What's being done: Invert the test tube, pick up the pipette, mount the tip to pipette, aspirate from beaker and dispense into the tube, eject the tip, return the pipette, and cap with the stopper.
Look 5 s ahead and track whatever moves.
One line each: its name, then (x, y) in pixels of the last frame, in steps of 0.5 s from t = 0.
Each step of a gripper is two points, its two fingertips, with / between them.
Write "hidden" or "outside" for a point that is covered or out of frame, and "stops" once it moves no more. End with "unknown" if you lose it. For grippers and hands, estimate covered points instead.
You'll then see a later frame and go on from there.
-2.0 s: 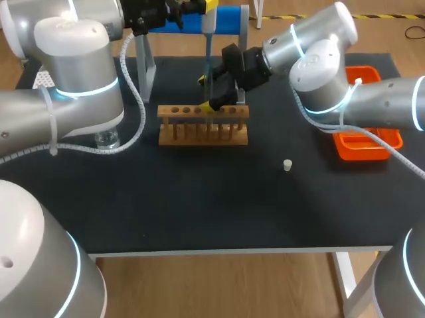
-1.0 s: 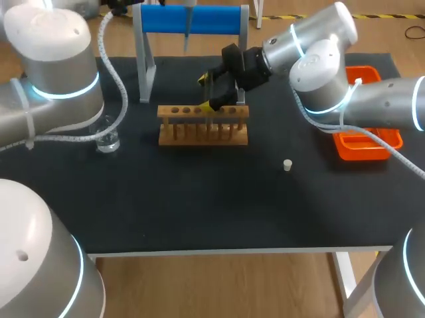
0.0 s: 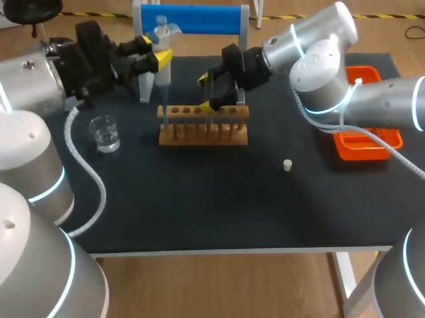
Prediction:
white and blue pipette: (163, 61) (184, 83) (192, 85) (201, 87) stops
translucent blue pipette tip: (165, 119) (187, 135) (193, 138) (199, 140) stops
robot's left gripper: (163, 40)/(169, 48) (186, 66)/(190, 75) (206, 71)/(208, 79) stops
robot's right gripper: (198, 108)/(197, 86) (198, 108)/(197, 86) (198, 108)/(197, 86) (198, 108)/(197, 86) (202, 108)/(201, 85) (232, 117)/(230, 91) (242, 125)/(238, 95) (229, 124)/(225, 94) (212, 107)/(210, 86) (200, 104)/(198, 86) (192, 101)/(191, 86)

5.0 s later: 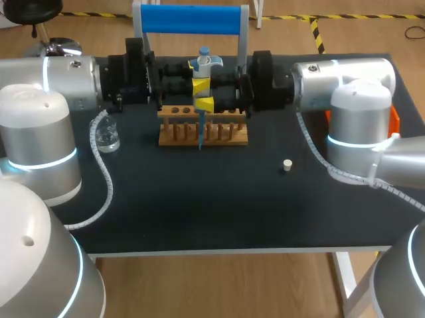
white and blue pipette: (203, 87) (203, 87) (203, 86) (211, 85) (246, 81) (280, 77) (289, 75) (329, 68) (369, 58) (394, 54) (402, 53)
translucent blue pipette tip: (201, 140) (201, 140) (200, 141) (208, 142) (241, 137) (272, 133) (279, 133) (311, 130) (345, 116) (368, 110) (372, 109)
robot's left gripper: (208, 71)/(210, 79) (208, 71)/(210, 79) (208, 70)/(210, 78) (207, 65)/(211, 83) (205, 60)/(213, 90) stops
robot's right gripper: (192, 101)/(191, 86) (189, 100)/(188, 86) (189, 98)/(188, 90) (193, 97)/(192, 90) (233, 92)/(232, 85) (268, 89)/(266, 82) (270, 87)/(268, 79) (313, 81)/(310, 74) (355, 70)/(351, 63) (383, 64)/(379, 57) (390, 62)/(386, 55)

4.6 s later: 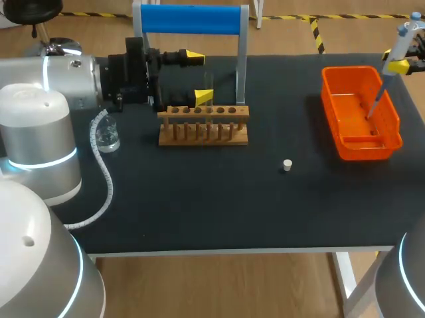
robot's left gripper: (205, 60)/(213, 90) (205, 60)/(213, 90) (205, 60)/(213, 90) (205, 60)/(213, 90) (207, 60)/(214, 90) (247, 47)/(259, 76) (303, 25)/(313, 52) (345, 27)/(350, 39) (354, 34)/(354, 34) (366, 33)/(366, 33) (384, 29)/(384, 29)

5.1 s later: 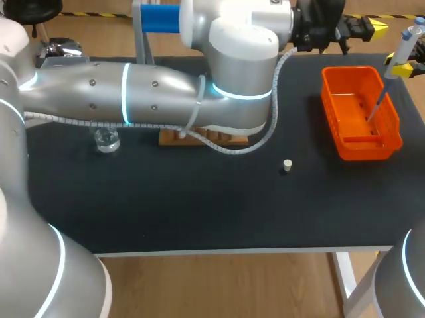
robot's left gripper: (387, 28)/(387, 28) (402, 21)/(402, 21) (412, 19)/(412, 19) (412, 23)/(412, 23) (413, 25)/(413, 25) (414, 26)/(414, 26) (413, 28)/(413, 28) (411, 31)/(411, 31) (409, 34)/(409, 34) (408, 36)/(408, 36) (409, 12)/(414, 19)

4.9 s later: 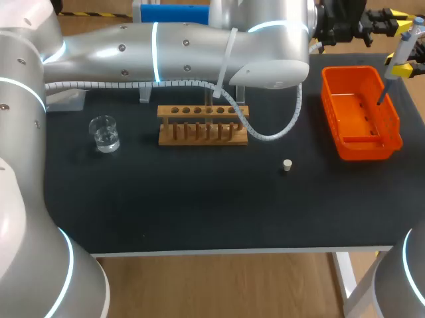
white and blue pipette: (400, 57) (400, 57) (400, 57) (400, 57) (400, 57) (400, 57) (400, 57) (400, 57) (393, 58) (376, 60) (359, 62)
robot's left gripper: (410, 20)/(412, 23) outside/(410, 21) (361, 8)/(373, 32) (325, 35)/(329, 60) (282, 40)/(286, 65) (272, 42)/(276, 67) (233, 49)/(239, 75) (209, 57)/(216, 83) stops
robot's right gripper: (390, 69)/(385, 63) (390, 69)/(385, 62) (390, 69)/(385, 62) (390, 69)/(385, 62) (390, 69)/(385, 62) (390, 69)/(385, 62) (390, 69)/(385, 62) (390, 69)/(385, 62) (390, 69)/(385, 62) (389, 70)/(384, 64) (349, 76)/(343, 69)

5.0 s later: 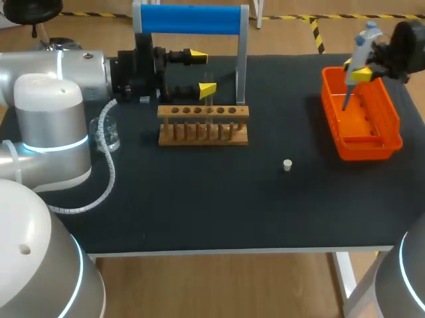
white and blue pipette: (359, 62) (304, 68) (266, 74) (242, 78) (230, 79) (217, 80) (209, 79) stops
robot's left gripper: (208, 58)/(216, 84) (208, 58)/(216, 84) (208, 58)/(216, 84) (208, 58)/(216, 84) (208, 58)/(216, 84) (208, 58)/(216, 84) (208, 58)/(216, 84) (208, 59)/(216, 83) (210, 65)/(213, 75) stops
robot's right gripper: (349, 76)/(343, 69) (294, 82)/(289, 75) (252, 86)/(247, 80) (231, 92)/(228, 85) (214, 97)/(212, 90) (204, 92)/(202, 85) (196, 91)/(194, 84) (193, 89)/(192, 81) (193, 89)/(191, 82) (193, 92)/(191, 81) (212, 96)/(207, 69)

